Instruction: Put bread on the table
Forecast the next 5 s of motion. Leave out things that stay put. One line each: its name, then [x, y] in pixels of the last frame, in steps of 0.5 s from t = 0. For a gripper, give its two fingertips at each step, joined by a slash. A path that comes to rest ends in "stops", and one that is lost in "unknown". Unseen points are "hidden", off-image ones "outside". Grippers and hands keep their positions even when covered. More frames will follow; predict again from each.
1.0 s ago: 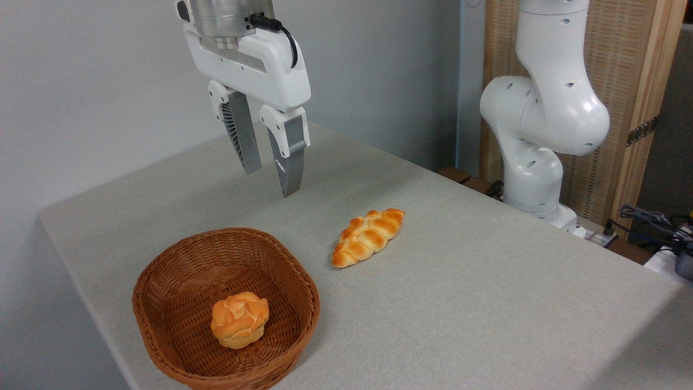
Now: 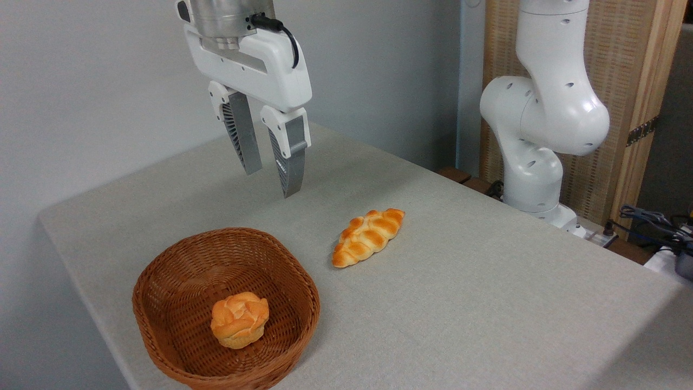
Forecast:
round orange bread bun: [239, 320] [239, 320] [239, 320] [239, 320] [239, 320] [238, 321] [240, 323] [240, 323] [260, 287] [338, 258] [371, 266]
robot gripper: [253, 171]/[289, 196] [240, 181]/[277, 206] [224, 227]/[260, 258] [244, 277]/[263, 310] [242, 301]/[257, 331] [241, 306]/[255, 334] [242, 308]/[253, 328] [243, 307]/[250, 323] [262, 270]/[272, 284] [339, 243]/[349, 256] [364, 247]/[374, 261]

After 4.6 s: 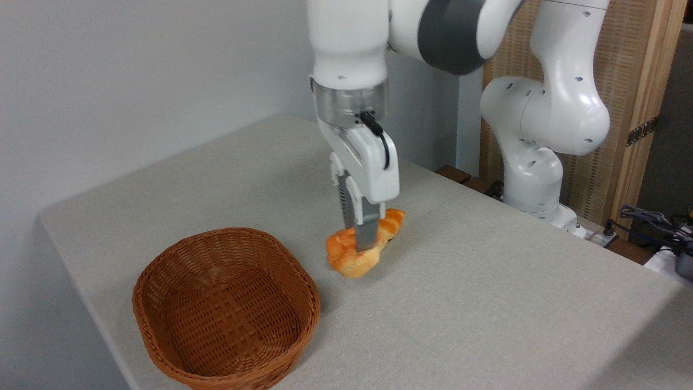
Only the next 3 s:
round orange bread bun: [353, 252] [376, 270] [398, 287] stops
robot gripper: [354, 237]/[365, 250] [366, 249]/[376, 263] [378, 261]/[387, 276] [329, 209]/[354, 228] [286, 169]/[323, 191] [266, 176]/[303, 199] [259, 177]/[296, 200]

